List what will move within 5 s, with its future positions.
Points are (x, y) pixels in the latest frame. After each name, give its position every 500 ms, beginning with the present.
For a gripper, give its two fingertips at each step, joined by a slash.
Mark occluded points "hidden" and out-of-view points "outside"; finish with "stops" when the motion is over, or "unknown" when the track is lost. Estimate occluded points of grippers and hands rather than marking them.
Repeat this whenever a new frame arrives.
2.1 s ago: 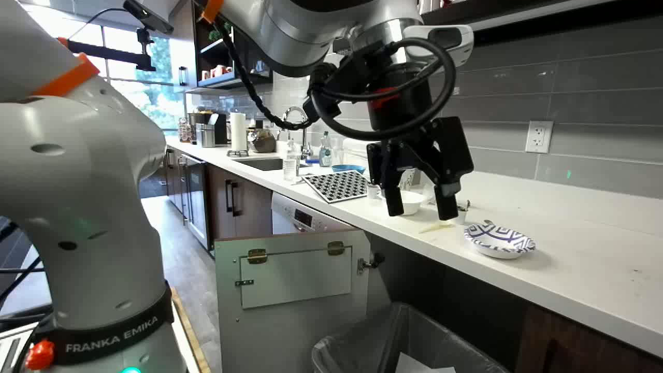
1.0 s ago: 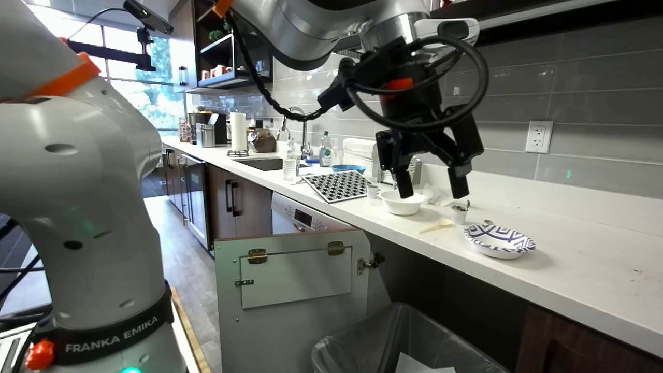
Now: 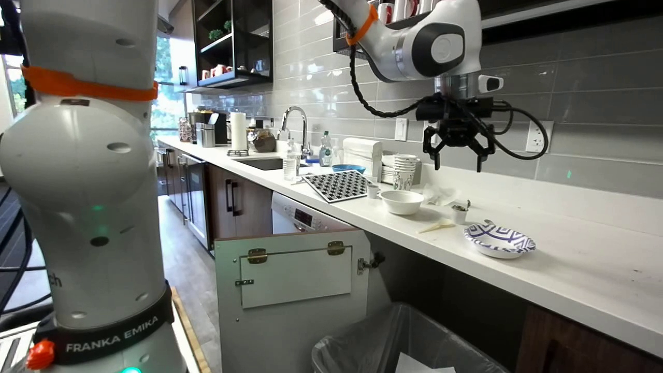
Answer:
gripper: (478, 171)/(439, 170) (463, 179)/(430, 176) (465, 179)/(432, 175) (463, 178)/(431, 175) (472, 189)/(441, 188) (469, 199)/(440, 198) (470, 204)/(441, 204) (474, 205)/(445, 205) (474, 208)/(444, 208) (473, 210)/(445, 209) (469, 212)/(449, 211)

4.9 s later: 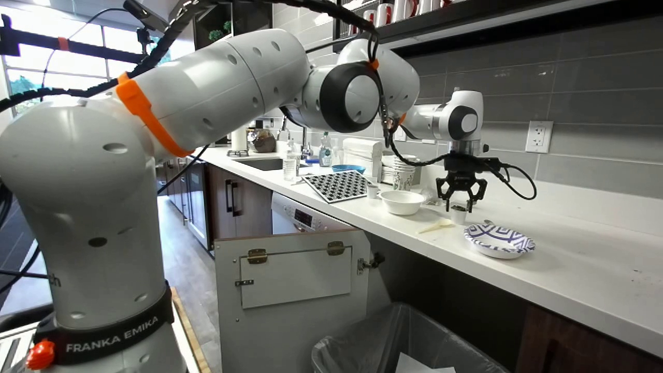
small white coffee pod cup: (459, 213) (459, 213) (458, 213) (458, 213) (459, 213) (463, 205) (466, 192) (462, 185) (452, 184) (442, 183) (440, 184)
gripper: (470, 211)/(449, 211) (470, 212)/(449, 211) (469, 213)/(449, 212) (464, 212)/(454, 212) (462, 212)/(457, 212) (469, 204)/(463, 203) (471, 188)/(466, 187) (467, 180)/(462, 180) (457, 179)/(452, 178) (447, 181)/(442, 180) (445, 182)/(440, 181)

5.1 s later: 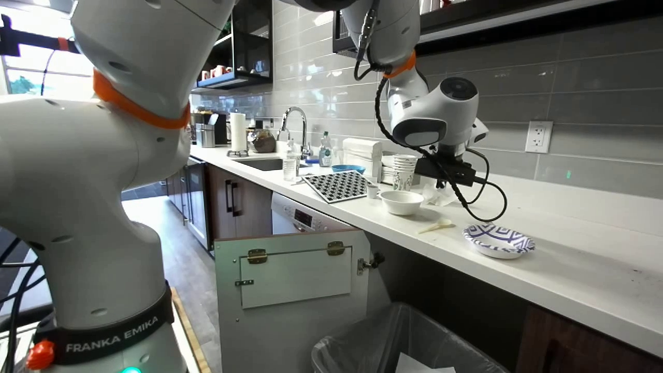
blue and white patterned paper bowl: (499, 240) (499, 240) (499, 240) (498, 241) (497, 241) (495, 241) (493, 241) (491, 241) (487, 240) stops
gripper: (444, 181)/(439, 180) (445, 177)/(440, 175) (441, 181)/(436, 180) (438, 185)/(433, 184) (444, 179)/(439, 178) (443, 179)/(438, 178) (443, 179)/(438, 178) (447, 177)/(442, 176) (445, 161)/(440, 159) (447, 167)/(442, 165) (447, 174)/(442, 172)

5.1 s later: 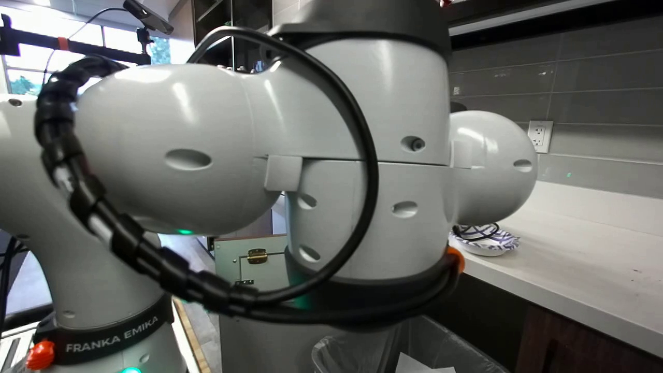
gripper: (446, 175)/(441, 173) (445, 170)/(440, 169) (443, 171)/(438, 169) (447, 171)/(442, 170) (447, 173)/(442, 172) (448, 173)/(443, 172) (449, 173)/(444, 172) (451, 159)/(446, 158) (448, 158)/(443, 157) stops

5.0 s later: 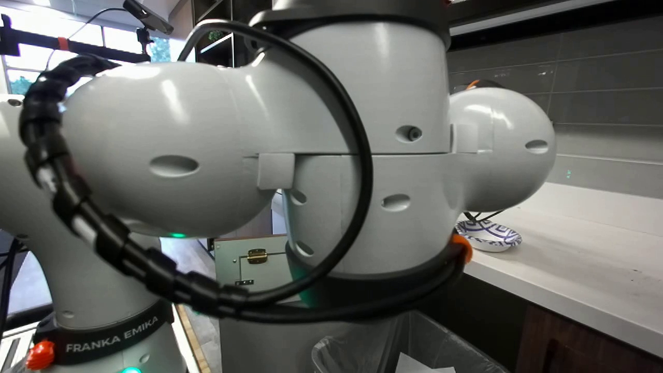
small white coffee pod cup: hidden hidden hidden hidden hidden hidden hidden hidden hidden (449, 193) (460, 201)
gripper: (446, 157)/(441, 157) (448, 161)/(443, 160) (444, 156)/(439, 156) (443, 149)/(438, 148) (445, 160)/(439, 161) (444, 167)/(438, 167) (445, 172)/(440, 173) (447, 174)/(442, 175) (447, 182)/(442, 182) (454, 189)/(448, 190) (463, 198)/(458, 199)

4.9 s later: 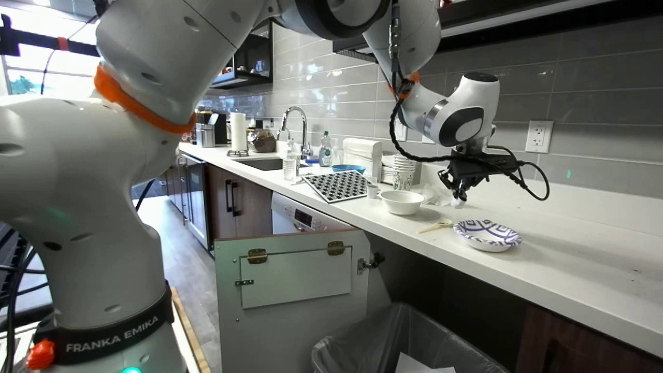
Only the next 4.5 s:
small white coffee pod cup: (458, 200) (466, 204) (468, 204) (469, 204) (469, 204) (468, 204) (468, 206) (467, 207) (466, 210) (467, 216)
gripper: (460, 196)/(455, 197) (468, 199)/(463, 200) (469, 200)/(464, 201) (471, 199)/(466, 201) (470, 199)/(465, 200) (470, 200)/(465, 201) (470, 200)/(465, 201) (469, 201)/(464, 202) (473, 201)/(459, 203) (481, 196)/(451, 200)

